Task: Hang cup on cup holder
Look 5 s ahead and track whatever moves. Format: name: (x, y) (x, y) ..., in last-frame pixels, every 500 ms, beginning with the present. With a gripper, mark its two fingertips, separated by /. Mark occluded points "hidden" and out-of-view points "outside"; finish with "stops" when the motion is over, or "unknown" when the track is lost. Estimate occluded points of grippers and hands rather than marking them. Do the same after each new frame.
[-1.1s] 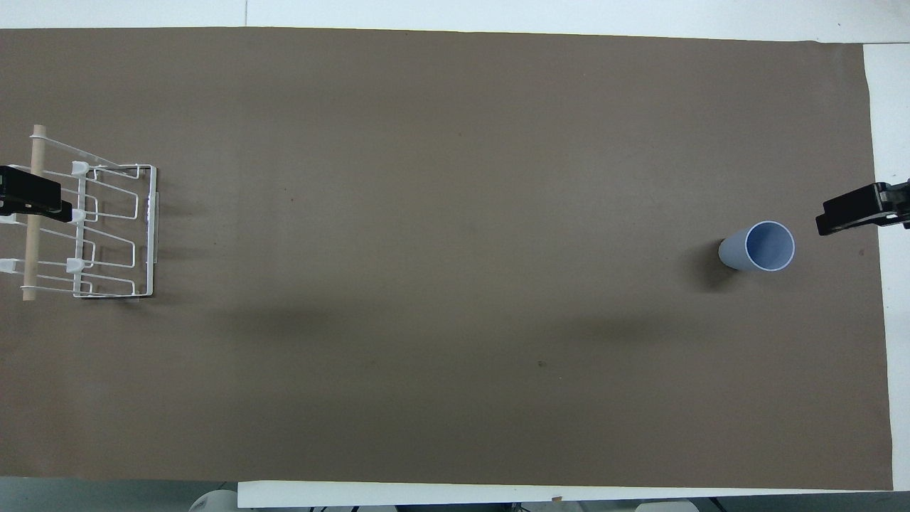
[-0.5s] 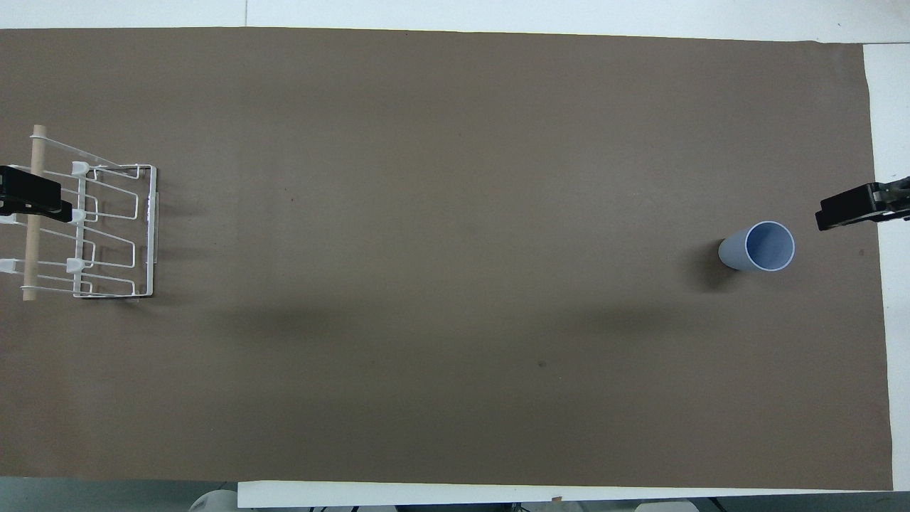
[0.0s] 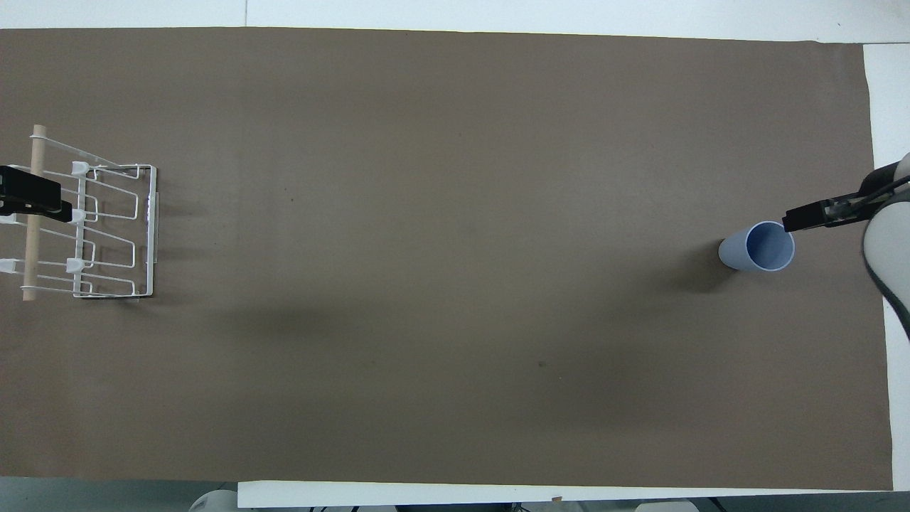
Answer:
blue plastic cup: (758, 247) (758, 247) (758, 247) (752, 244) (684, 219) (490, 191) (347, 204) (323, 209) (321, 210) (308, 210) (235, 206)
robot's left gripper: (63, 212)/outside (63, 212)/outside (63, 212)/outside (63, 220)/outside (72, 205)/(0, 241) (146, 166)/(117, 237) (214, 162)/(205, 235) (271, 170)/(263, 246) (301, 171)/(292, 249) (311, 181)/(305, 242) (212, 176)/(207, 232)
robot's right gripper: (850, 214)/(788, 224) (825, 221)/(772, 233) (798, 236)/(759, 245) (775, 243)/(773, 244) (705, 208)/(703, 209) (509, 192)/(507, 192) (368, 218)/(366, 217) (347, 221)/(345, 219) (345, 225)/(343, 223) (346, 227)/(344, 225) (398, 213)/(376, 184)

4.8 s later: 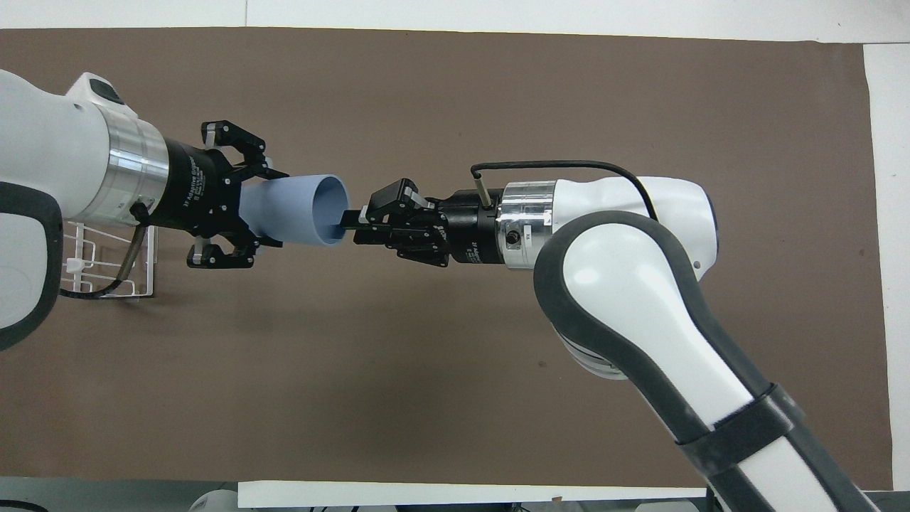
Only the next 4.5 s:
blue plastic cup: (294, 210) (169, 202) hidden (23, 134) (47, 144) (104, 178) hidden (107, 181) stops
robot's left gripper: (281, 181)/(277, 239) (140, 170)/(130, 222) (35, 142)/(10, 186) (30, 117)/(14, 162) (45, 124)/(33, 169) (69, 111)/(50, 164) (35, 114)/(4, 170) (42, 170)/outside (81, 187)/(2, 205) (80, 187)/outside
robot's right gripper: (353, 228)/(343, 217) (501, 201)/(464, 169) (674, 177)/(622, 162) (850, 216)/(774, 206) outside/(840, 226) outside/(839, 227) outside/(835, 232) stops

